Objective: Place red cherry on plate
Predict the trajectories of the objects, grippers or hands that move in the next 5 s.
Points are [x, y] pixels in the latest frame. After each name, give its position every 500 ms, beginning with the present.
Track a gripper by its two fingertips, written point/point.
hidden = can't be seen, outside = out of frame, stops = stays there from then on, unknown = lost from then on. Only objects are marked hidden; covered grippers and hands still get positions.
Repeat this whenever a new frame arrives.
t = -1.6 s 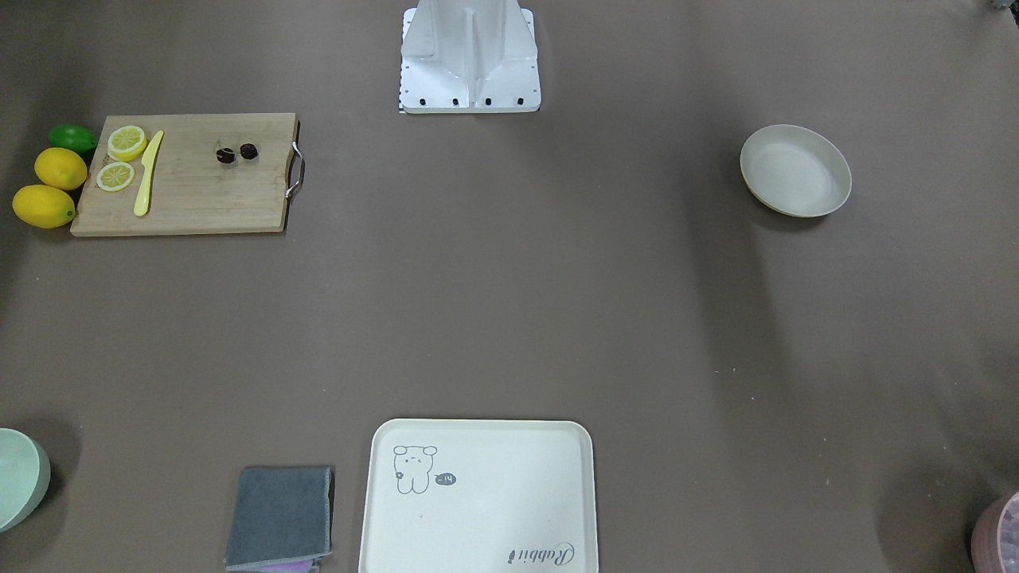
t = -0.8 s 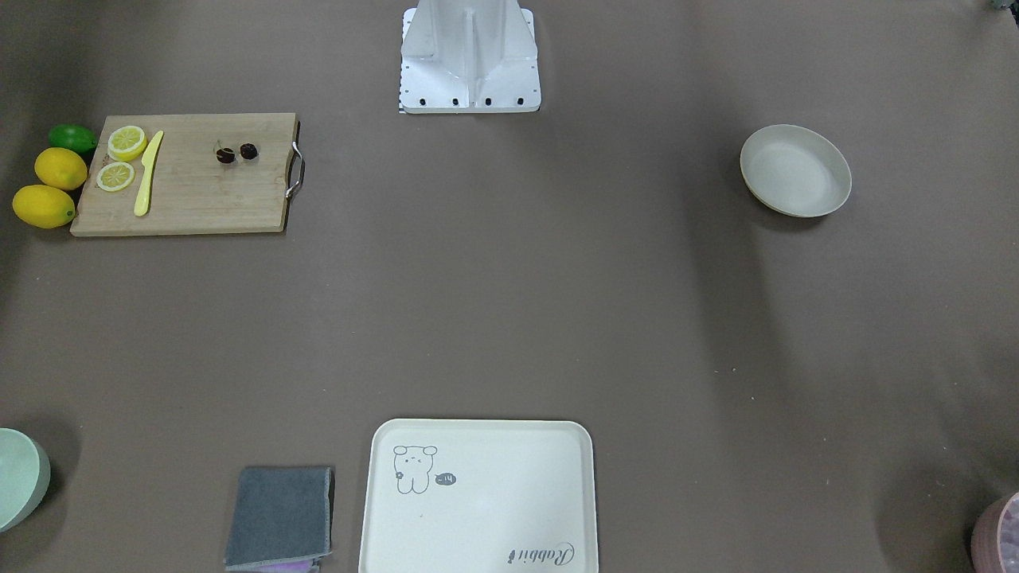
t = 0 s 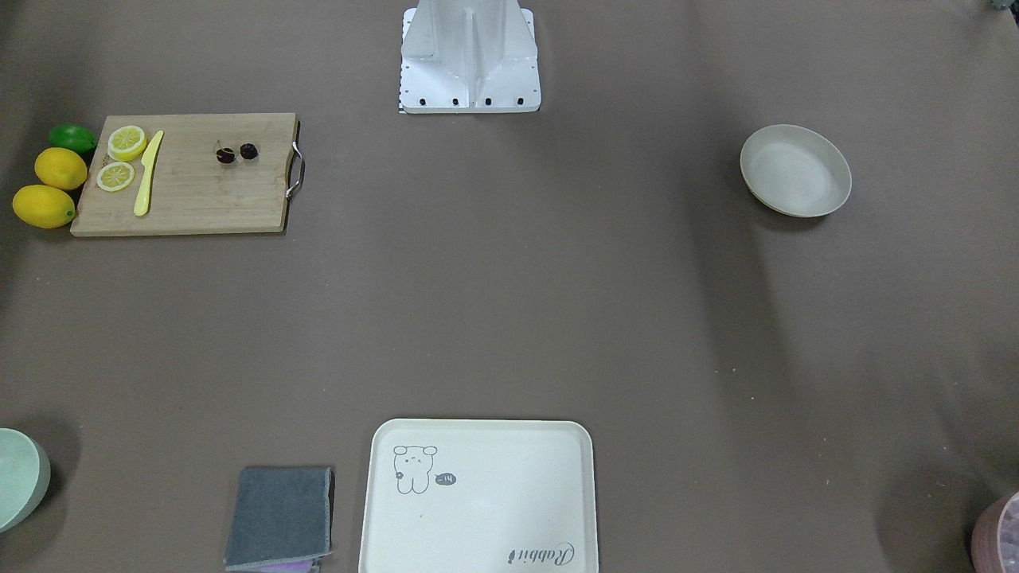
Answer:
robot's left gripper: outside outside outside outside outside outside outside/[1007, 224] [949, 218]/[905, 202] [885, 203]/[845, 182] [859, 198]/[826, 179] [849, 195]/[822, 180]

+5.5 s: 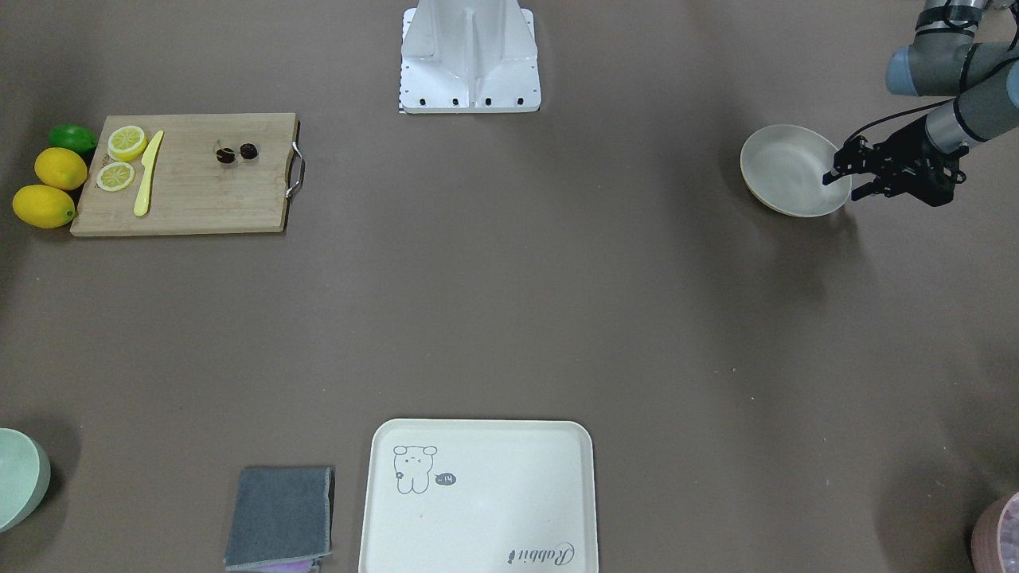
round white plate: [796, 170] [790, 170] [785, 181] [780, 215] [714, 262] [616, 283] [526, 268] [482, 263] stops
robot's left gripper: [851, 196]/[825, 182] [839, 192]/[832, 188] [831, 184]/[830, 183] [842, 212]/[840, 211] [786, 275]/[785, 274] [644, 259]/[642, 259] [554, 240]/[552, 240] [538, 245]/[536, 246] [551, 247]/[533, 249] [619, 277]/[569, 282] [675, 303]/[622, 305]
robot's right gripper: outside outside outside outside outside outside outside outside [18, 218]/outside [141, 204]/[83, 201] [230, 170]/[176, 167]

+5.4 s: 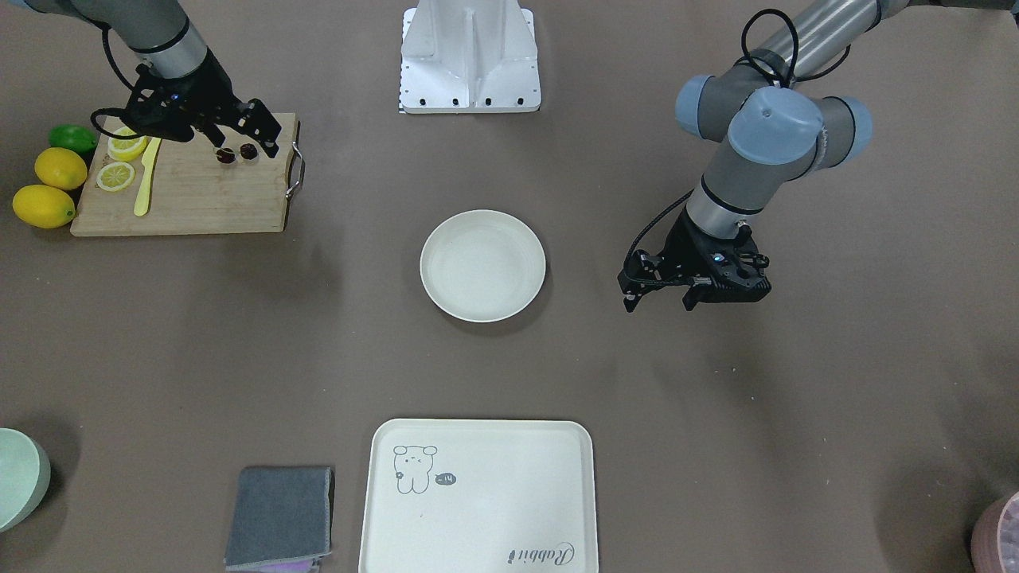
pair of dark red cherries: [237, 153] [237, 153] [237, 153] [237, 153] [237, 154] [237, 154] [238, 158] [271, 165] [333, 173] [395, 181] [430, 206]
robot's left gripper: [684, 307]/[629, 307] [689, 310]/[634, 310] [695, 316]/[640, 318] [695, 317]/[639, 319] [695, 317]/[640, 319] [696, 318]/[641, 319] [693, 318]/[637, 319] [692, 317]/[636, 318] [718, 326]/[661, 327] [853, 342]/[788, 341] [993, 328]/[922, 325]
robot's right gripper: [273, 154]/[223, 145] [299, 142]/[257, 124] [283, 146]/[245, 123] [271, 150]/[233, 125] [266, 156]/[229, 131] [263, 164]/[230, 140] [250, 162]/[239, 155] [263, 162]/[256, 156] [338, 155]/[329, 150] [407, 181]/[398, 178] [470, 220]/[460, 218]

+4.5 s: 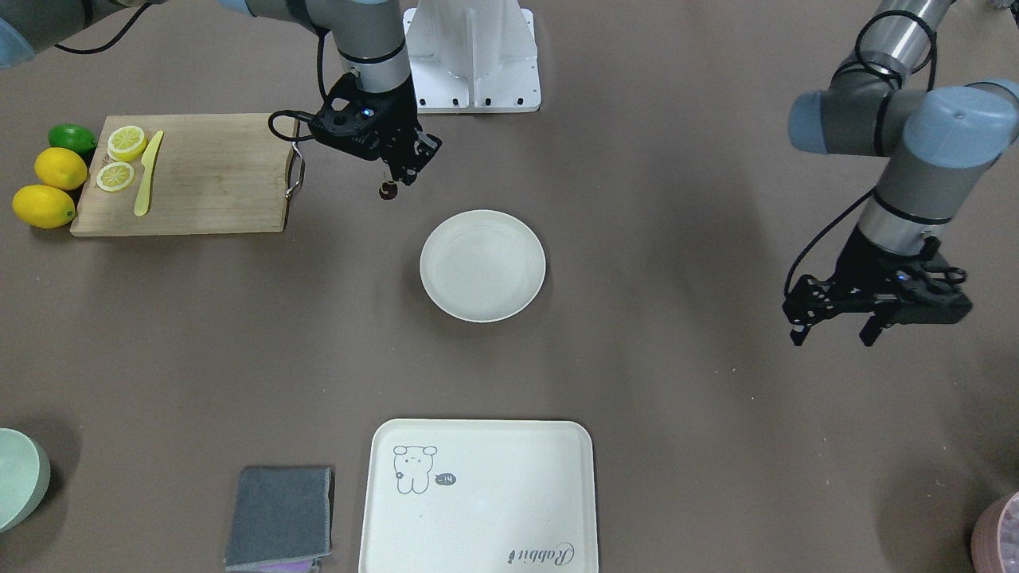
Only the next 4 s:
pair of dark red cherries: [396, 181] [430, 206] [464, 231] [492, 251] stops
robot's left gripper: [856, 342]/[792, 341] [994, 328]/[923, 325] [1011, 321]/[939, 319] [1011, 319]/[940, 318] [1010, 315]/[940, 314] outside/[962, 291] outside outside outside
robot's right gripper: [409, 182]/[399, 179] [471, 220]/[462, 219] [503, 242]/[493, 242] [504, 245]/[482, 243] [498, 229]/[442, 223] [374, 192]/[305, 185] [98, 227]/[12, 232] outside outside

